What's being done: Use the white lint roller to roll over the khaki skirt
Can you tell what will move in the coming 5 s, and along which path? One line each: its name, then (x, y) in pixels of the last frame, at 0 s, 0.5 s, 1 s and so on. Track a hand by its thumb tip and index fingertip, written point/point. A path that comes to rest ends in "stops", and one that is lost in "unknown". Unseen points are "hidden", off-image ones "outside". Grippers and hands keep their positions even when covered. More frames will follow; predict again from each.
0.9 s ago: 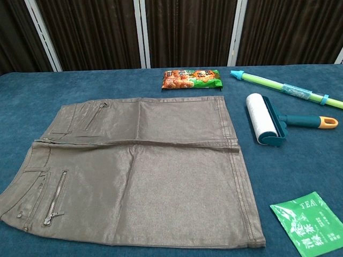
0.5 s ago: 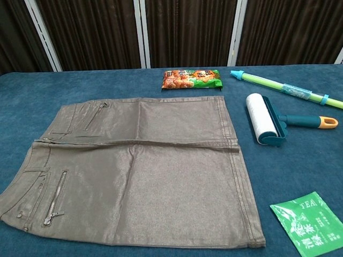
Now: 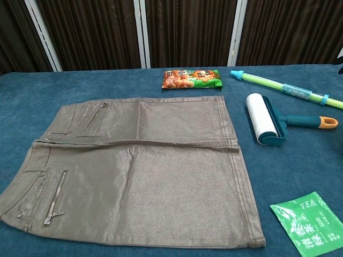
white lint roller with teal handle: (279, 121) (279, 121) (278, 120) (274, 115) (274, 92) (240, 104) (200, 163) (195, 181) (232, 155) (226, 159) (185, 202)
right robot hand: (339, 73)/(332, 63) (312, 123)/(301, 100) (302, 128)/(292, 109) (300, 117)/(290, 105) (301, 93)/(291, 84) (270, 94)/(254, 87) (229, 136)/(210, 129) (223, 151)/(203, 145) (257, 134)/(240, 128) (253, 137)/(235, 131) (210, 170)/(189, 163)

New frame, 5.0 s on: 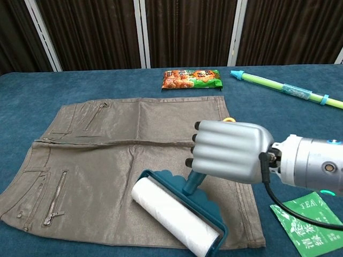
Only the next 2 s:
white lint roller with teal handle: (185, 202) (220, 167) (254, 136) (284, 123) (289, 121)
right robot hand: (210, 170)/(189, 163) (242, 140)/(223, 134) (277, 116)/(260, 109) (313, 113)/(295, 104) (332, 97)/(311, 90)

